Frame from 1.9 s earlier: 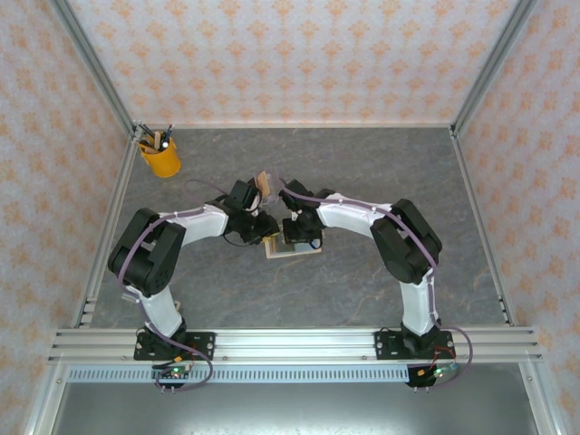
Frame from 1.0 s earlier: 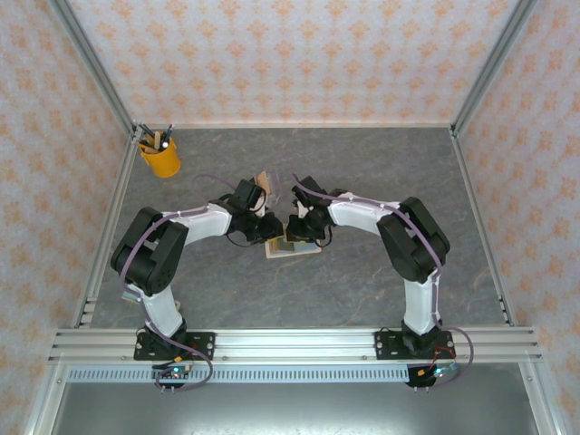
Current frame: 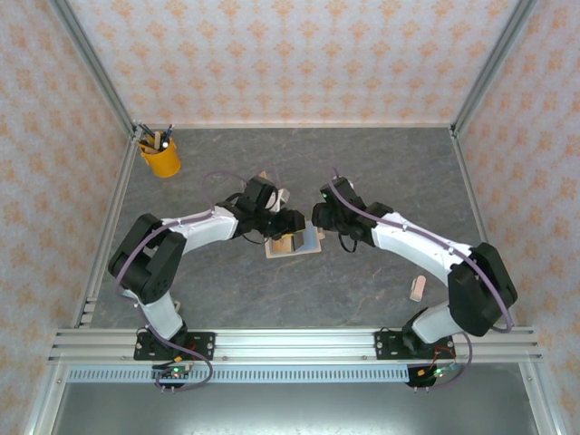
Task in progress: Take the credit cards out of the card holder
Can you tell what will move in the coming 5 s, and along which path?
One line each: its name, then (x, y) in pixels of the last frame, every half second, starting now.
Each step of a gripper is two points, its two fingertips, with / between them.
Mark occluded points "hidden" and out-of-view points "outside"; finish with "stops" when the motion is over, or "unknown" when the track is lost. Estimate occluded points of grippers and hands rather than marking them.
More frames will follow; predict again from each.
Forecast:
robot's left gripper: (296, 232)/(306, 227) (286, 226)/(295, 222) (280, 228)/(285, 225) (267, 233)/(270, 231) (267, 235)/(270, 233) (266, 238)/(269, 236) (266, 238)/(268, 236) (263, 236)/(266, 234) (277, 235)/(278, 234) stops
robot's right gripper: (318, 214)/(332, 216) (316, 217)/(326, 219) (299, 228)/(305, 229) (287, 230)/(292, 231) (288, 233)/(293, 234) (288, 233)/(293, 235) (289, 234)/(290, 235) stops

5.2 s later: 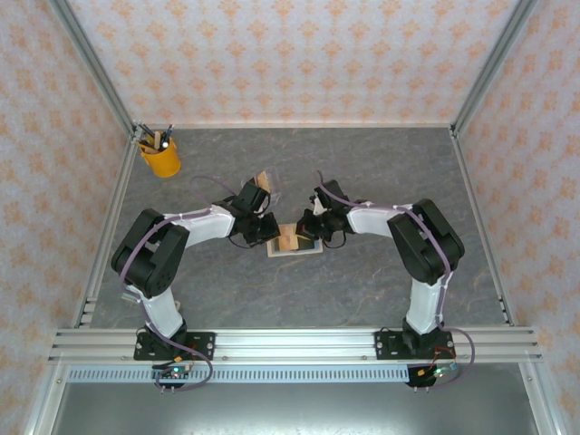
orange credit card: (288, 237) (297, 228) (301, 221) (298, 217) (282, 208) (266, 198) (264, 187) stops
robot's left gripper: (274, 236)/(277, 236) (275, 233)/(287, 227) (288, 224)/(300, 212) (293, 218)/(299, 210) (291, 219)/(291, 219) (263, 193)/(263, 193) (260, 176)/(261, 176) (260, 177)/(260, 177) (258, 182)/(266, 180) (262, 190)/(274, 186) (268, 231)/(279, 226)
robot's right gripper: (297, 233)/(297, 233) (313, 223)/(313, 223) (307, 215)/(307, 215) (307, 212)/(307, 212) (309, 212)/(317, 217) (324, 213)/(346, 220) (326, 218)/(349, 225) (326, 216)/(348, 223) (326, 216)/(348, 223) (325, 216)/(345, 222) (308, 218)/(324, 219)

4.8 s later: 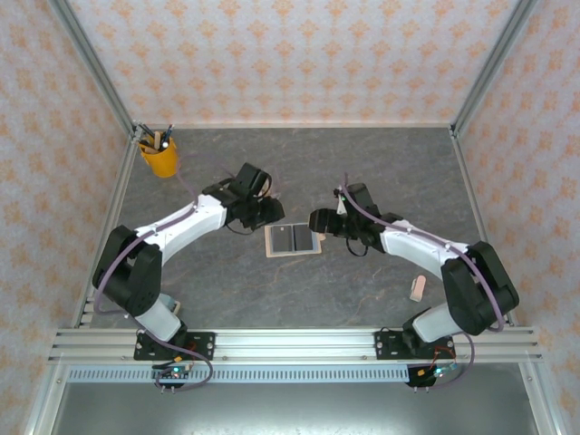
robot's left gripper: (268, 220)/(280, 215) (264, 232)/(274, 227) (271, 230)/(279, 225) (284, 236)/(288, 233) (293, 235)/(297, 233) stops
robot's right gripper: (313, 221)/(332, 224) (299, 229)/(312, 229) (307, 232)/(314, 232) (310, 235)/(316, 235) stops

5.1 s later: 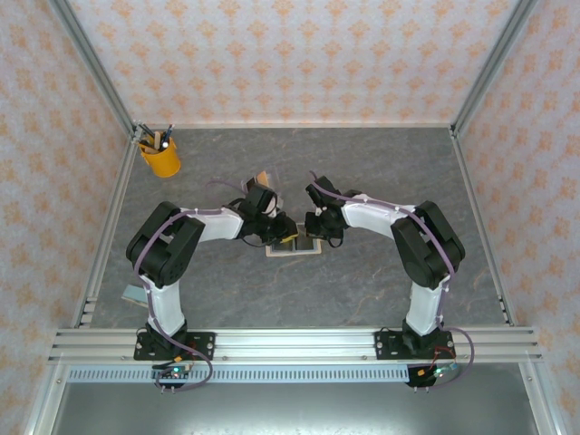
black credit card: (304, 237) (304, 237) (304, 238) (304, 239) (303, 239) (302, 239) (300, 238) (299, 238) (298, 238) (297, 238) (290, 238)
robot's left gripper: (295, 236)/(298, 234) (295, 236)/(297, 235) (294, 238)/(294, 238) (286, 235)/(286, 235) (291, 240)/(293, 239) (292, 240)/(295, 238) (286, 240)/(291, 238) (287, 240)/(291, 238) (288, 240)/(293, 237) (289, 239)/(290, 238) (282, 238)/(283, 237)

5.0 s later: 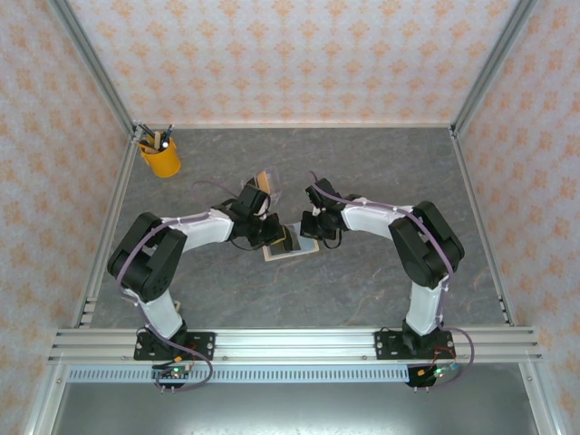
black credit card: (290, 238) (263, 240) (247, 210) (254, 185) stops
robot's left gripper: (282, 238)/(282, 237) (260, 238)/(260, 238) (230, 210)/(231, 210) (251, 176)/(252, 176) (254, 181)/(254, 181) (252, 185)/(258, 184) (244, 187)/(259, 184) (200, 222)/(232, 210) (186, 232)/(216, 217) (198, 231)/(227, 216) (229, 230)/(249, 219)
robot's right gripper: (305, 234)/(308, 235) (302, 233)/(307, 234) (297, 208)/(317, 211) (320, 215)/(346, 218) (322, 213)/(349, 216) (322, 214)/(349, 218) (321, 215)/(347, 218) (296, 218)/(316, 217) (278, 245)/(295, 241) (285, 246)/(296, 243) (289, 243)/(297, 242)

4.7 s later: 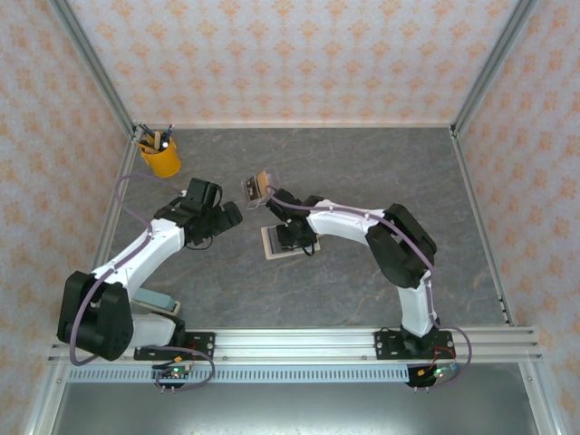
robot's left gripper: (208, 231)/(234, 217) (247, 232)/(261, 224) (267, 235)/(275, 231) (268, 237)/(276, 233) (270, 235)/(276, 231) (270, 235)/(278, 231) (275, 236)/(282, 233) (284, 232)/(291, 228) (303, 235)/(312, 229) (268, 216)/(277, 211) (255, 229)/(263, 225)
robot's right gripper: (288, 244)/(297, 242) (289, 243)/(297, 242) (290, 243)/(298, 242) (290, 243)/(298, 242) (290, 243)/(298, 242) (290, 243)/(298, 242) (290, 243)/(299, 243) (298, 226)/(311, 227) (316, 216)/(331, 218) (303, 221)/(315, 222) (287, 230)/(295, 231)

